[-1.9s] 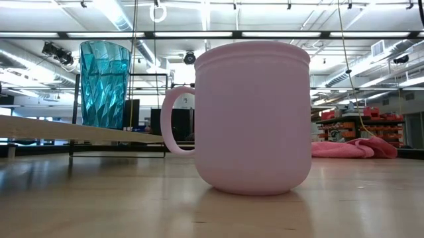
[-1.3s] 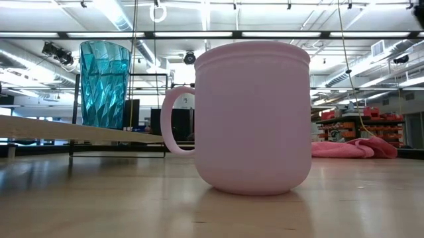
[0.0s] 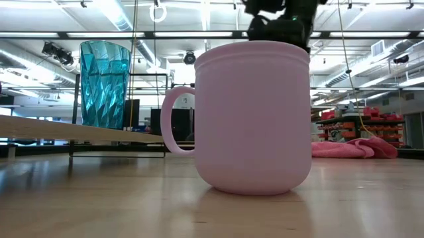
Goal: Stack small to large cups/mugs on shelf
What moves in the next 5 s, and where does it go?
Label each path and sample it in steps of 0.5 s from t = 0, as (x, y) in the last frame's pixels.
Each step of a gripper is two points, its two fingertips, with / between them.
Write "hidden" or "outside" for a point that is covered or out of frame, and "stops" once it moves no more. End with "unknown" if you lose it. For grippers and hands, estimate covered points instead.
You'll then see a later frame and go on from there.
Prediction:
orange faceted mug: hidden (222, 100) (223, 118) (223, 129) (221, 131) (221, 132) (221, 132) (221, 132) (221, 132) (220, 132) (213, 132)
robot's left gripper: outside outside outside outside (144, 0)/outside (142, 2)/outside (145, 8)/(140, 1) (190, 33)/(187, 28) (208, 88)/(206, 86) (208, 101)/(207, 100) (204, 105)/(203, 104)
robot's right gripper: (277, 96)/(277, 96) (228, 89)/(228, 89) (231, 107)/(231, 107) (229, 113)/(229, 113) (223, 111)/(224, 112) (224, 104)/(225, 105) (238, 44)/(240, 48) (267, 11)/(268, 16) (279, 79)/(281, 81) (254, 98)/(257, 99) (244, 98)/(247, 100)

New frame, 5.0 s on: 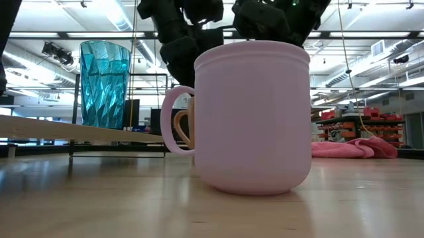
orange faceted mug: (212, 132) (209, 132) (209, 132) (209, 132) (209, 132) (209, 132) (208, 132) (206, 132) stops
robot's left gripper: (203, 105)/(202, 104) (200, 106)/(200, 106) (191, 111)/(190, 110) (200, 102)/(200, 100) (205, 97)/(204, 95) (205, 111)/(203, 108) (205, 119)/(204, 117) (203, 121)/(202, 120) (210, 112)/(210, 110) (203, 114)/(203, 112) (203, 114)/(203, 113)
robot's right gripper: (244, 98)/(246, 100) (242, 103)/(245, 104) (303, 100)/(304, 101) (335, 110)/(334, 111) (336, 120)/(337, 120) (332, 118)/(332, 118) (330, 117)/(330, 117) (326, 115)/(326, 116) stops

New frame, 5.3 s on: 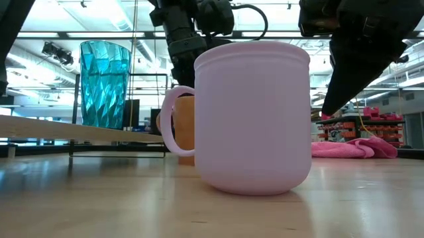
orange faceted mug: (199, 130) (194, 102) (161, 46) (126, 24) (82, 33) (51, 49) (31, 63) (25, 70) (29, 74) stops
robot's left gripper: (203, 114)/(203, 114) (199, 87)/(199, 87) (184, 22)/(184, 22) (146, 8)/(146, 7) (102, 25)/(102, 24) (66, 46)/(65, 46) (57, 60)/(56, 59) (68, 59)/(67, 59) (66, 64)/(65, 64) (66, 65)/(64, 64) (68, 67)/(61, 63)
robot's right gripper: (326, 115)/(326, 116) (325, 115)/(325, 115) (325, 115)/(325, 115) (333, 113)/(333, 114) (333, 109)/(333, 110) (322, 110)/(323, 111) (313, 115)/(314, 116) stops

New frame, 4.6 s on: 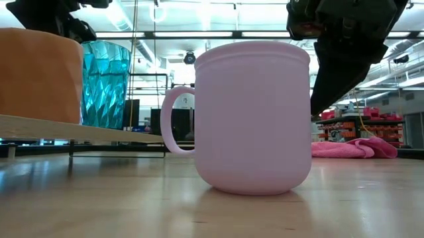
pink mug: (244, 118) (244, 118) (244, 118) (244, 118) (244, 118) (244, 118) (244, 118) (236, 119) (203, 122) (187, 123) (179, 124)
robot's left gripper: (66, 66)/(63, 64) (68, 67)/(61, 63) (77, 40)/(69, 33) outside outside (183, 24)/(176, 14) (186, 28)/(180, 19) (183, 32)/(177, 23) (173, 55)/(167, 47) (174, 80)/(169, 72) (171, 79)/(165, 69)
robot's right gripper: (311, 115)/(313, 116) (311, 114)/(312, 116) (311, 114)/(312, 116) (316, 116)/(317, 117) (314, 114)/(315, 116) (340, 89)/(339, 95) (360, 111)/(354, 118) (304, 128)/(302, 134) (259, 127)/(260, 132) (247, 129)/(249, 132) (237, 129)/(238, 132)

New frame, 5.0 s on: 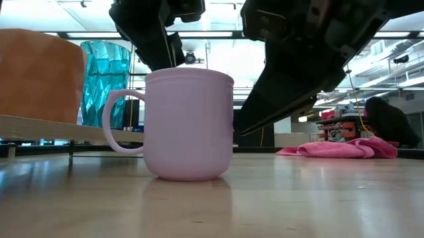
pink mug: (179, 124) (177, 123) (169, 116) (160, 111) (162, 115) (163, 120) (161, 119) (158, 118) (152, 119) (150, 119) (159, 122)
robot's left gripper: (171, 79)/(165, 69) (169, 86)/(164, 78) (167, 99)/(163, 92) (165, 101)/(161, 93) (157, 92)/(151, 80) (160, 89)/(155, 77) (153, 84)/(146, 70) (156, 83)/(149, 69) (169, 84)/(164, 71) (144, 97)/(139, 86) (145, 89)/(140, 78)
robot's right gripper: (237, 129)/(238, 132) (234, 126)/(236, 129) (230, 122)/(232, 125) (231, 122)/(233, 126) (233, 123)/(235, 127) (246, 116)/(245, 121) (244, 105)/(242, 113) (232, 84)/(229, 93) (218, 87)/(217, 92) (223, 112)/(223, 114) (226, 56)/(226, 60)

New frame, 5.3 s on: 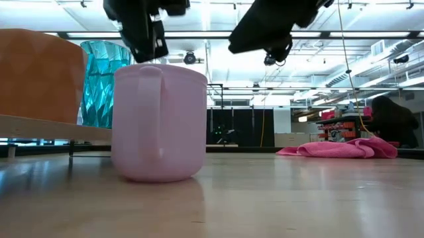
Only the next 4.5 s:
pink mug: (159, 122) (159, 122) (159, 122) (159, 122) (159, 122) (158, 122) (158, 122) (163, 123) (168, 123) (168, 123)
robot's left gripper: (148, 55)/(142, 41) (137, 49)/(132, 37) (133, 43)/(126, 30) (130, 42)/(122, 29) (131, 40)/(124, 27) (132, 39)/(124, 26) (132, 39)/(124, 26) (132, 35)/(124, 21) (120, 40)/(109, 24) (106, 72)/(94, 58)
robot's right gripper: (231, 45)/(230, 53) (215, 32)/(215, 45) (206, 51)/(208, 63) (200, 69)/(202, 79) (197, 72)/(200, 82) (197, 81)/(199, 91) (197, 81)/(200, 91) (204, 81)/(206, 91) (247, 81)/(246, 92) (237, 51)/(236, 59)

